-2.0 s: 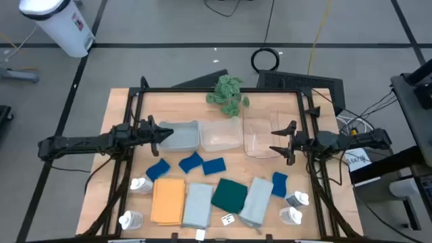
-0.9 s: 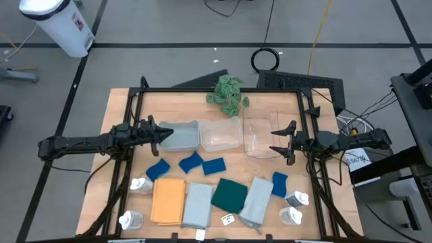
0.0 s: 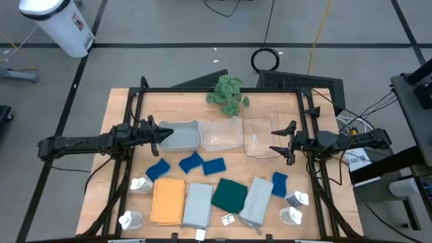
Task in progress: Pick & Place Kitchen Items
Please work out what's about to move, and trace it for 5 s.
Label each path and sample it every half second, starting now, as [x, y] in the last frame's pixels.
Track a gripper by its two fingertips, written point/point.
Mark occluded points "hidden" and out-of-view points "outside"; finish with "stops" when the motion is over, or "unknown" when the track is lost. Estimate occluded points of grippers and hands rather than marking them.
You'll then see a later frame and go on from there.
robot's left gripper: [174, 131]/[174, 132] [174, 131]/[174, 132] [174, 131]/[174, 132] [174, 131]/[174, 132] [174, 131]/[174, 132] [174, 131]/[174, 132] [174, 131]/[174, 132] [174, 131]/[174, 132] [174, 130]/[174, 131] [174, 134]/[174, 135] [162, 152]/[163, 159]

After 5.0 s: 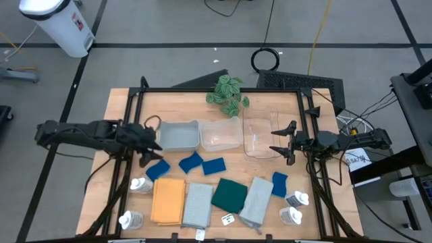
blue sponge: [158, 169] [158, 169] [158, 170] [158, 171] [163, 168] [168, 165] [173, 162] [180, 144] [179, 140] [178, 135] [178, 133]
robot's left gripper: [162, 152]/[163, 159] [156, 163]/[158, 170] [153, 161]/[159, 170] [158, 163]/[161, 172] [160, 165]/[161, 169] [163, 165]/[163, 166] [173, 159]/[173, 159] [179, 140]/[179, 141] [171, 133]/[171, 133] [172, 129]/[172, 132] [175, 127]/[176, 132]

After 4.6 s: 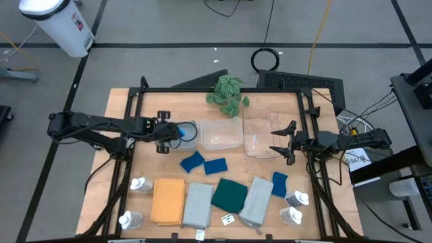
blue sponge: [192, 161] [192, 161] [192, 161] [192, 161] [192, 161] [192, 161] hidden [179, 169] [179, 170] [178, 171] [179, 165]
robot's left gripper: [174, 129]/[174, 132] [177, 127]/[177, 133] [189, 126]/[191, 133] [193, 148]/[195, 159] [191, 164]/[192, 177] [180, 171]/[180, 182] [176, 163]/[182, 173] stops

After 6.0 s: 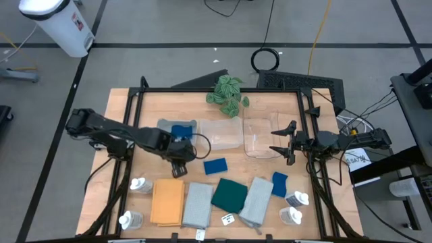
blue sponge: [182, 146] [185, 134] [182, 133] stops
robot's left gripper: [182, 154]/[183, 161] [180, 130]/[181, 137] [178, 132]/[179, 138] [180, 132]/[179, 139] [179, 128]/[179, 138] [180, 121]/[182, 132] [179, 112]/[182, 124] [169, 114]/[172, 126] stops

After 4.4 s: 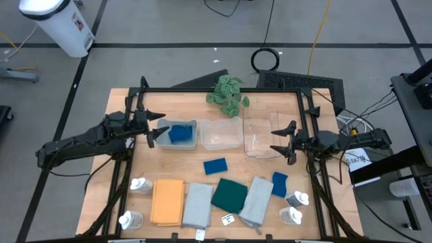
robot's right gripper: [270, 146]/[271, 134] [273, 150]/[270, 140] [272, 179]/[269, 165] [274, 188]/[270, 175] [277, 181]/[277, 169] [277, 179]/[276, 167] [283, 182]/[283, 170] [281, 183]/[281, 171] [281, 179]/[281, 174] [281, 177]/[281, 176] [281, 174]/[281, 173]

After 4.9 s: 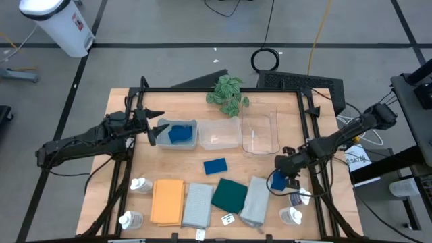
blue sponge: [279, 180] [278, 178] [273, 174] [263, 168] [254, 160] [245, 146] [239, 135] [237, 129] [233, 128] stops
robot's left gripper: [166, 113]/[170, 124] [166, 113]/[170, 124] [166, 113]/[170, 124] [166, 113]/[170, 124] [166, 112]/[170, 123] [165, 108]/[168, 118] [175, 111]/[177, 119] [198, 125]/[198, 137] [219, 123]/[221, 136] [224, 119]/[227, 133] [225, 123]/[227, 132]
robot's right gripper: [281, 174]/[281, 174] [281, 173]/[281, 173] [281, 172]/[280, 171] [265, 168]/[265, 167] [258, 154]/[258, 153] [249, 142]/[249, 142] [243, 132]/[243, 132] [242, 127]/[242, 127] [237, 125]/[237, 125] stops

